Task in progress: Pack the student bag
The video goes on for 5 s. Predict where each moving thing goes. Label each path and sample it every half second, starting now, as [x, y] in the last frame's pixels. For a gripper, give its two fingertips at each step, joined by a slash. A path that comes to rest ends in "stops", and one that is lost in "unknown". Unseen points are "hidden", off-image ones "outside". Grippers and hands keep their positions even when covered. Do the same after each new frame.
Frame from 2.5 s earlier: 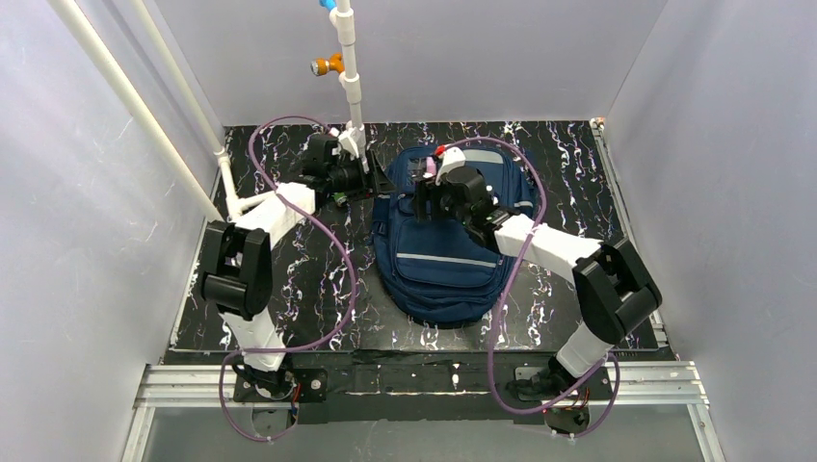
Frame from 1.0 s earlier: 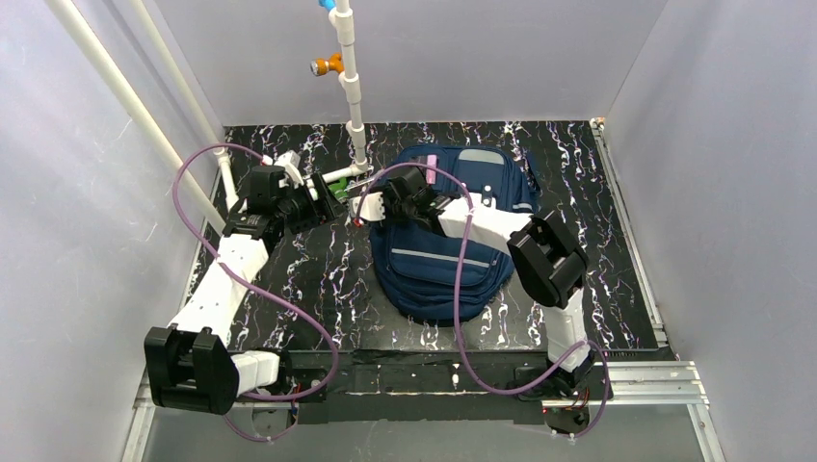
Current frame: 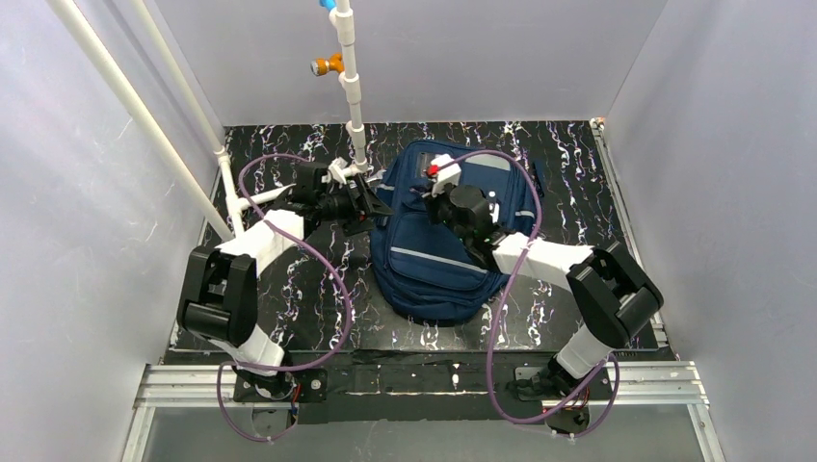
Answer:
left gripper: [391, 209]/[386, 214] [412, 194]/[407, 200] [426, 184]/[421, 190] [421, 187]/[417, 191] [419, 186]/[415, 190] stops
right gripper: [425, 198]/[429, 205] [431, 197]/[435, 204] [440, 196]/[443, 203] [468, 192]/[468, 203] [426, 194]/[430, 202] [416, 199]/[420, 208] [422, 204]/[428, 212] [419, 198]/[423, 205] [414, 192]/[419, 199] [416, 187]/[420, 194] [425, 184]/[428, 191]

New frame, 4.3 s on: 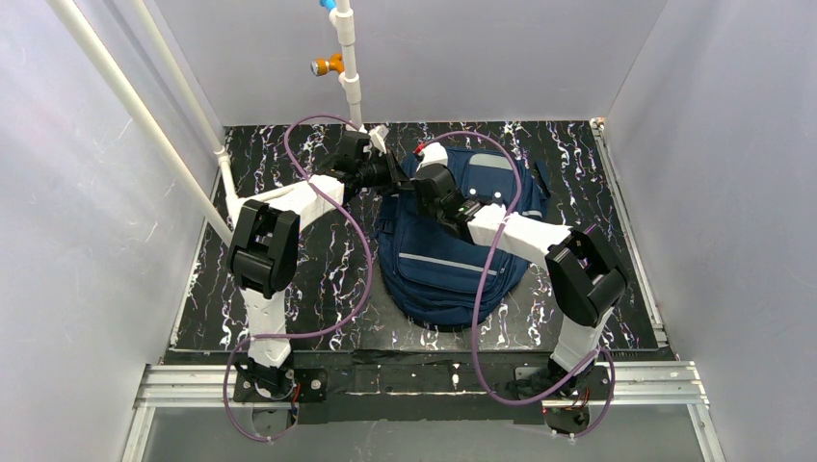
navy blue backpack: [457, 235] [457, 236] [457, 236] [458, 236] [459, 231] [458, 230] [462, 187] [430, 156] [427, 163] [432, 155] [436, 142]
left gripper: [412, 185]/[408, 190] [413, 187]/[409, 192] [411, 188]/[407, 192] [390, 183]/[384, 192] [370, 211]/[361, 222] [365, 217]/[356, 228] [358, 208]/[347, 221] [364, 203]/[355, 214] [368, 203]/[359, 214] stops
right gripper: [412, 189]/[416, 195] [421, 185]/[424, 193] [426, 196]/[430, 204] [414, 293]/[421, 303] [410, 314]/[415, 320] [431, 311]/[438, 311] [391, 158]/[398, 153] [391, 81]/[397, 76] [430, 94]/[437, 89] [458, 74]/[464, 69] [453, 43]/[459, 39]

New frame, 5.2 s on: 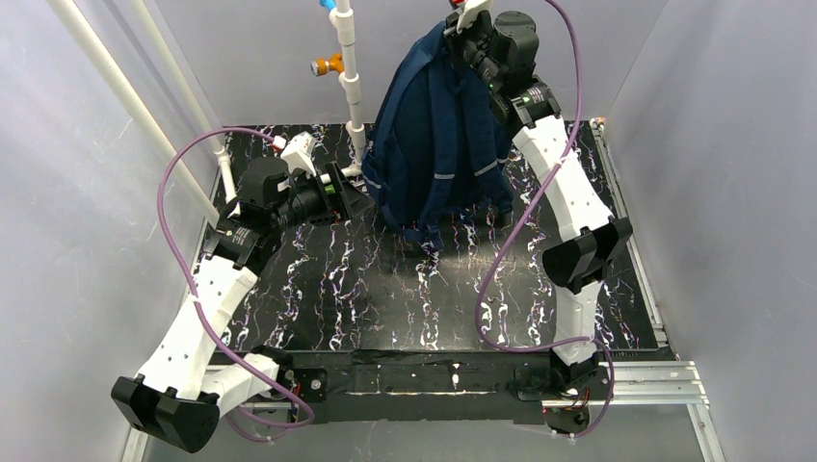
navy blue backpack: [438, 137] [440, 153] [446, 159] [453, 175] [459, 179] [449, 168] [432, 151] [414, 161] [413, 164] stops
left gripper: [373, 200]/[364, 212] [379, 200]/[370, 209] [406, 193]/[397, 202] [411, 158]/[407, 172] [412, 154]/[408, 168] [422, 165]/[417, 180] [414, 121]/[407, 141] [406, 154]/[401, 171] [359, 164]/[370, 183] [304, 167]/[336, 192] [251, 171]/[303, 200]
right gripper: [447, 33]/[452, 29] [457, 70]/[459, 85] [461, 93]/[462, 118] [485, 148]/[491, 169] [495, 193]/[509, 220] [472, 161]/[486, 185] [442, 118]/[458, 136] [432, 132]/[447, 147] [479, 139]/[507, 152] [539, 145]/[582, 153] [597, 151]/[655, 154]

